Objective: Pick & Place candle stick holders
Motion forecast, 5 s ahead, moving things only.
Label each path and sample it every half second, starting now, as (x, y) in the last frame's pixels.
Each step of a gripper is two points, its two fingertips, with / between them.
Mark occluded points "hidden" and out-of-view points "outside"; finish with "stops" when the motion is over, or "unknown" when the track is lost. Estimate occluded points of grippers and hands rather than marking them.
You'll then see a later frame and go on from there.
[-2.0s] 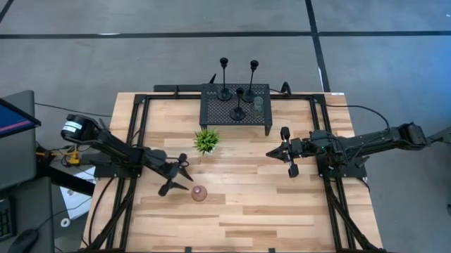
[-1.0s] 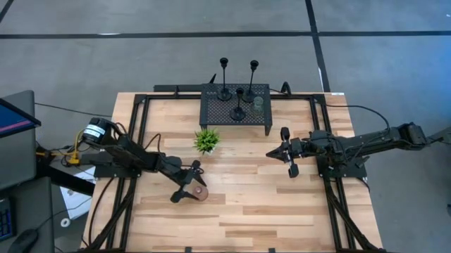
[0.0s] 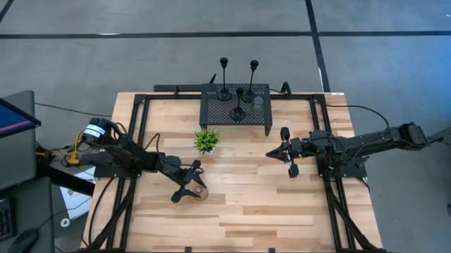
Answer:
pink glass candle holder: (200, 193) (201, 192) (201, 192) (201, 192) (201, 190) (202, 183) (199, 173) (199, 163) (210, 133) (214, 119) (216, 110)
robot's left gripper: (206, 189)/(201, 198) (206, 190)/(202, 197) (206, 190)/(202, 197) (206, 188)/(203, 195) (207, 186)/(203, 193) (213, 182)/(210, 189) (209, 168)/(206, 175) (206, 162)/(203, 169) (218, 126)/(218, 133) (220, 99)/(222, 105) (220, 94)/(224, 99)

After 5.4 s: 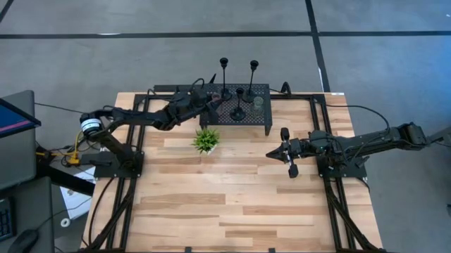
robot's left gripper: (220, 94)/(223, 99) (221, 96)/(225, 100) (222, 98)/(226, 102) (222, 99)/(226, 104) (222, 99)/(226, 104) (222, 98)/(226, 103) (221, 98)/(227, 104) (220, 96)/(228, 106) (220, 96)/(229, 107) (221, 97)/(229, 108) (223, 98)/(230, 111)

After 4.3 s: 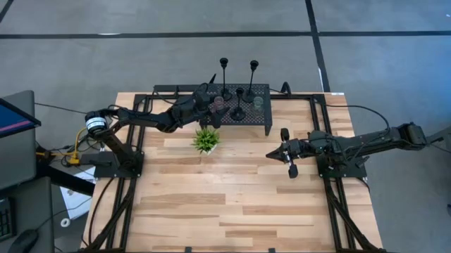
robot's left gripper: (221, 97)/(229, 108) (223, 99)/(230, 111) (214, 97)/(222, 110) (200, 103)/(206, 117) (201, 103)/(207, 117) (202, 102)/(207, 114) (204, 107)/(206, 111) (213, 118)/(213, 118) (220, 123)/(220, 123) (228, 116)/(228, 117) (226, 109)/(226, 109)

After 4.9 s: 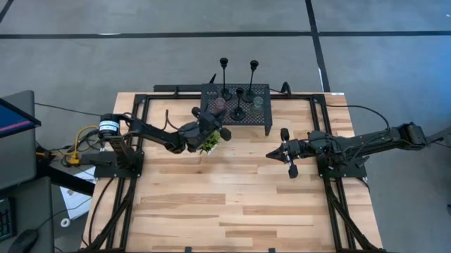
robot's left gripper: (226, 110)/(226, 110) (225, 104)/(225, 104) (224, 105)/(224, 105) (234, 128)/(234, 128) (211, 138)/(211, 138) (193, 140)/(193, 140) (183, 142)/(183, 142) (184, 150)/(184, 150) stops
robot's right gripper: (266, 156)/(266, 156) (266, 156)/(266, 156) (266, 156)/(266, 156) (266, 156)/(266, 156) (267, 152)/(267, 152) (284, 141)/(284, 141) (299, 140)/(299, 140) (301, 141)/(301, 141) (293, 142)/(293, 142) (285, 151)/(285, 151) (284, 153)/(284, 153)

